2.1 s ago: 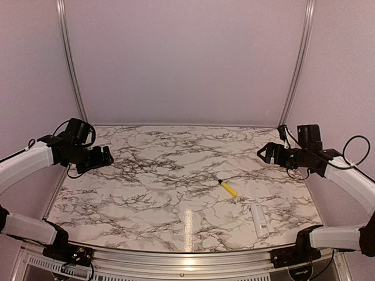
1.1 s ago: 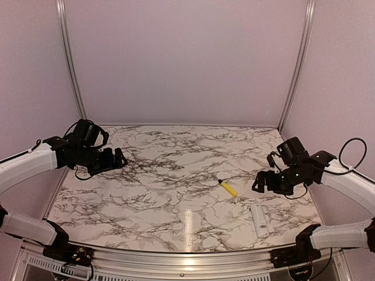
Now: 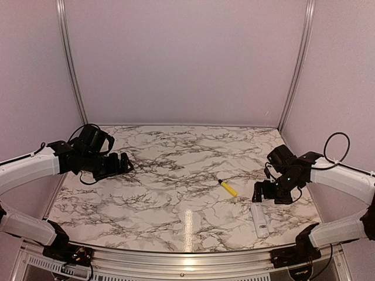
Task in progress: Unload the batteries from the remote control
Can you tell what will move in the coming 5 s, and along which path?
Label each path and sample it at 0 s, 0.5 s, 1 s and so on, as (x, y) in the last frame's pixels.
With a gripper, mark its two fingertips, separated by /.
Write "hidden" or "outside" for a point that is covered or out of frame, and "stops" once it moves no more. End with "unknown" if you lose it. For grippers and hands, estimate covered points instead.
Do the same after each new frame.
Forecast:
white remote control: (260, 220) (260, 220) (259, 220) (257, 218) (249, 205) (237, 181) (229, 168) (227, 163) (223, 158) stops
white battery cover: (257, 211) (257, 211) (257, 211) (254, 209) (248, 196) (237, 172) (232, 160) (232, 156) (230, 152) stops
robot's left gripper: (112, 173)/(133, 168) (113, 173)/(133, 168) (112, 173)/(132, 167) (112, 173)/(133, 167) (117, 173)/(137, 168) (137, 166)/(158, 162) (172, 160)/(191, 158) (190, 160)/(205, 161) (209, 164)/(223, 166) (216, 162)/(227, 163) (219, 164)/(227, 164)
robot's right gripper: (253, 200)/(275, 202) (251, 212)/(270, 211) (251, 214)/(267, 213) (250, 214)/(260, 212) (242, 198)/(253, 197) (231, 170)/(242, 172) (227, 157)/(236, 163) (226, 151)/(234, 160) (226, 146)/(232, 156) (228, 148)/(233, 159) (228, 144)/(232, 156)

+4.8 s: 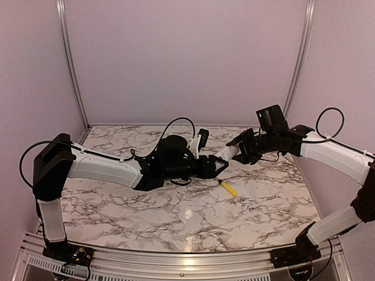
white remote control: (224, 156) (224, 156) (226, 159) (219, 153) (212, 156) (212, 158) (215, 158) (220, 158) (221, 158) (220, 150) (213, 146)
white battery cover: (232, 150) (233, 151) (235, 153) (228, 150) (223, 154) (224, 156) (228, 156) (233, 155) (234, 156) (234, 149) (227, 145)
robot's left gripper: (218, 164)/(228, 165) (221, 161)/(225, 161) (223, 162)/(227, 162) (214, 156)/(218, 156) (207, 161)/(210, 159) (204, 160)/(206, 158) (207, 161)/(208, 159) (213, 160)/(214, 157) (211, 160)/(217, 153) (181, 144)/(189, 135) (192, 147)/(195, 139)
robot's right gripper: (228, 144)/(233, 156) (229, 145)/(233, 157) (227, 137)/(236, 161) (225, 141)/(238, 156) (230, 149)/(234, 153) (232, 154)/(235, 157) (235, 154)/(231, 158) (234, 155)/(230, 158) (233, 158)/(231, 159) (232, 149)/(230, 150) (224, 146)/(223, 147)

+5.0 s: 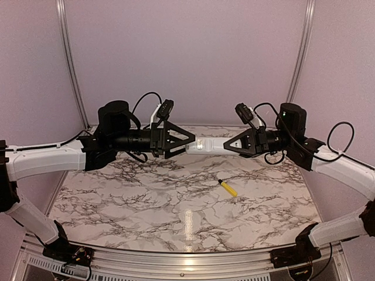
white remote control: (213, 146) (209, 145) (209, 147) (209, 149) (207, 150) (202, 154) (201, 157) (204, 159) (204, 156) (203, 159) (205, 156)
white battery cover: (227, 145) (222, 145) (222, 147) (222, 148) (221, 149) (215, 153) (213, 157) (217, 160) (217, 157) (216, 159) (217, 156)
robot's left gripper: (192, 147)/(195, 139) (204, 154)/(206, 149) (204, 152)/(206, 148) (204, 151)/(205, 149) (202, 151)/(204, 149) (198, 155)/(201, 154) (197, 158)/(200, 156) (203, 160)/(206, 158) stops
robot's right gripper: (224, 146)/(223, 147) (219, 145)/(218, 146) (219, 147)/(217, 149) (218, 148)/(217, 150) (218, 144)/(216, 148) (225, 130)/(232, 136) (235, 118)/(246, 127) (229, 127)/(242, 139) (226, 129)/(238, 140) (223, 129)/(235, 140) (220, 129)/(232, 141)

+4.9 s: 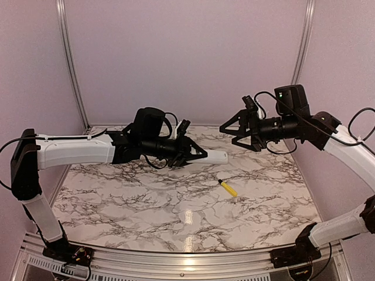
robot's right gripper: (220, 129)/(232, 141) (217, 132)/(229, 144) (216, 137)/(229, 148) (216, 138)/(229, 149) (216, 139)/(229, 148) (215, 140)/(228, 149) (215, 142)/(228, 151) (216, 141)/(228, 150) (218, 141)/(230, 149) stops

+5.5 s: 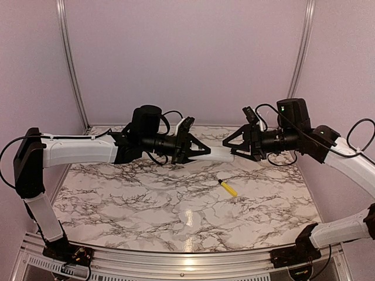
white remote control: (209, 153) (210, 153) (210, 152) (211, 148) (212, 143) (212, 139) (214, 143) (215, 146) (212, 149) (199, 162) (184, 182)
white battery cover: (223, 153) (223, 153) (224, 152) (225, 147) (226, 142) (227, 137) (223, 154) (219, 172) (208, 199) (206, 209) (207, 209)
robot's left gripper: (208, 155)/(210, 152) (208, 155)/(210, 151) (209, 154)/(210, 150) (209, 149)/(210, 146) (208, 148)/(209, 144) (208, 141)/(208, 138) (209, 142)/(208, 139) (211, 149)/(212, 146) (209, 150)/(211, 147) (195, 164)/(197, 162) (179, 183)/(181, 181)
robot's right gripper: (223, 144)/(231, 152) (224, 143)/(231, 151) (229, 141)/(232, 150) (234, 136)/(233, 146) (238, 133)/(233, 143) (245, 125)/(235, 135) (245, 126)/(234, 135) (237, 134)/(229, 144) (232, 139)/(226, 150) (227, 146)/(225, 156) (228, 150)/(235, 158)

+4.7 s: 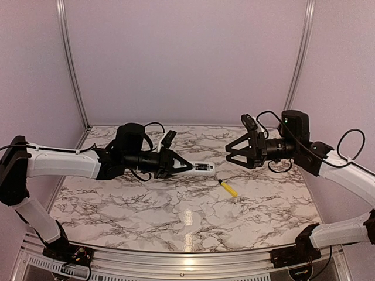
white remote control: (193, 168) (179, 190) (175, 202) (177, 205) (175, 207) stops
robot's left gripper: (189, 169)/(191, 167) (174, 191)/(177, 190) (173, 201)/(175, 200) (175, 204)/(178, 203) (168, 208)/(174, 206) (164, 207)/(175, 205) (158, 203)/(171, 202) (148, 197)/(165, 200) (136, 171)/(158, 176) (120, 146)/(144, 149) (118, 155)/(141, 156)
robot's right gripper: (226, 148)/(227, 158) (230, 153)/(238, 159) (232, 158)/(244, 163) (233, 160)/(247, 165) (234, 161)/(247, 165) (234, 161)/(247, 165) (234, 162)/(248, 166) (233, 167)/(248, 169) (232, 178)/(248, 174) (229, 190)/(243, 183) (226, 196)/(235, 191)

